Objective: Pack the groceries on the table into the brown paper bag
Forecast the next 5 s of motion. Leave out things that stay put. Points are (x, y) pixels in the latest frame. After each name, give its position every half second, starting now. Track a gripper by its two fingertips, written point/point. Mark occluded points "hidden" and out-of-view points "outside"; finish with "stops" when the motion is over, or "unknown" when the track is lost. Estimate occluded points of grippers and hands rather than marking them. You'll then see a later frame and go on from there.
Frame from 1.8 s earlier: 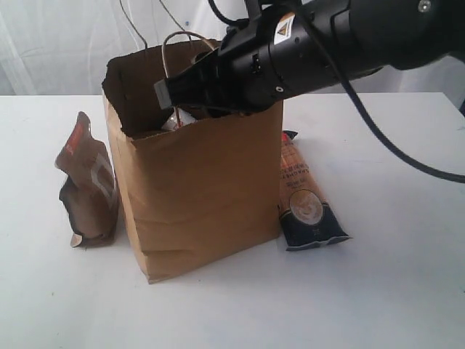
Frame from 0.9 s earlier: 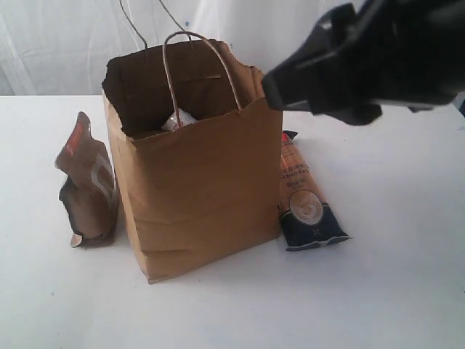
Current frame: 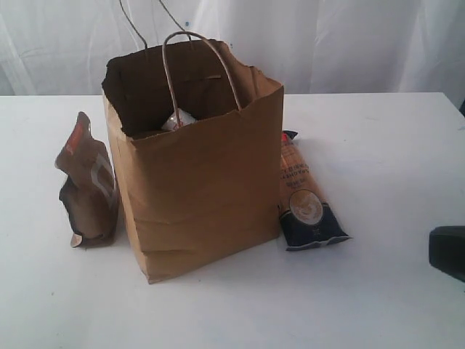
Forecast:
robot's left gripper: outside outside outside outside outside outside outside outside outside outside (26, 124)/(92, 130)
robot's right gripper: (424, 249)/(424, 249) (421, 190)/(421, 190) (431, 266)/(431, 266) (461, 275)/(461, 275) (462, 276)/(462, 276) (462, 277)/(462, 277) (462, 276)/(462, 276) (458, 289)/(458, 289) (461, 286)/(461, 286) outside outside

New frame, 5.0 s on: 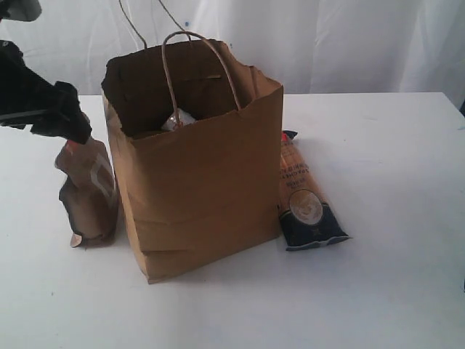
brown pouch with red label: (88, 183) (88, 183) (88, 183) (80, 186) (40, 161) (22, 64) (49, 9) (94, 21) (127, 37) (147, 47) (165, 67)
robot's left gripper: (26, 124)/(92, 130) (41, 146)/(103, 153) (58, 170)/(114, 176) (71, 179)/(102, 182) (21, 163)/(53, 170) outside/(1, 7) outside outside outside (126, 6)/(158, 0) (148, 38)/(178, 34)

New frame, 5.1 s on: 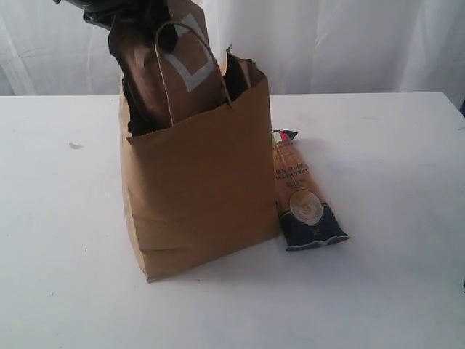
brown pouch with red label: (169, 71) (154, 95) (137, 61) (130, 37) (155, 31) (157, 53) (149, 73) (137, 93) (135, 106) (137, 102) (136, 91)
robot's left gripper: (148, 42)/(178, 39) (140, 68)/(168, 68) (125, 29)/(155, 30) outside outside (140, 11)/(167, 17) (131, 37)/(160, 37) (120, 61)/(150, 60) (112, 89)/(142, 89) (107, 75)/(161, 76) (101, 59)/(164, 57)

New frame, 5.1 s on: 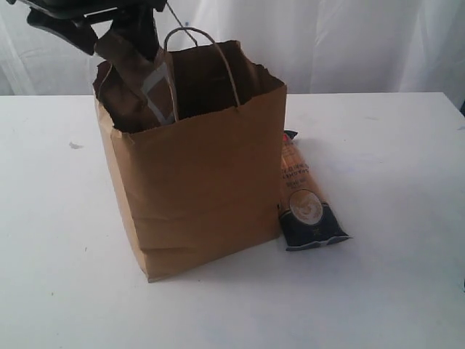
robot's left gripper: (94, 49)/(158, 47) outside outside outside outside outside outside outside outside stops

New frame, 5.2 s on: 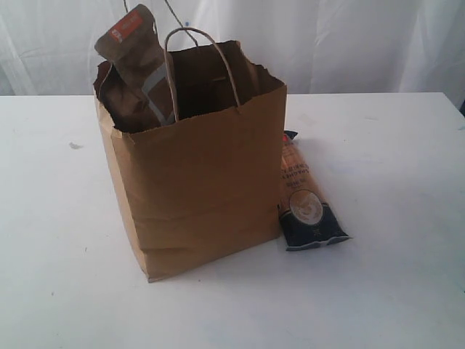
spaghetti packet: (302, 192) (302, 192) (302, 192) (302, 192) (302, 192) (302, 192) (302, 192) (322, 210) (345, 239) (365, 269) (365, 269)
robot's right gripper: outside outside outside (394, 165)/(445, 154) (341, 204)/(383, 197) (304, 211)/(338, 204) (297, 231)/(328, 224) (340, 250)/(358, 243) (402, 322)/(417, 314) (356, 292)/(403, 272) (320, 227)/(363, 208)

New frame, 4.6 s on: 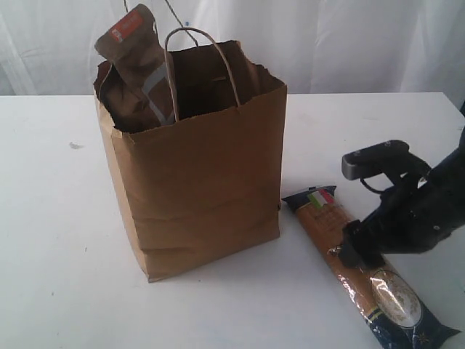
spaghetti packet: (365, 269) (365, 269) (366, 269) (366, 266) (363, 195) (358, 79) (323, 25) (268, 16) (211, 25) (229, 17) (247, 9)
robot's right gripper: (345, 266)/(391, 247) (312, 230)/(354, 210) (307, 241)/(345, 221) (316, 235)/(336, 224) (324, 177)/(341, 168) (355, 44)/(377, 33) outside outside outside outside outside

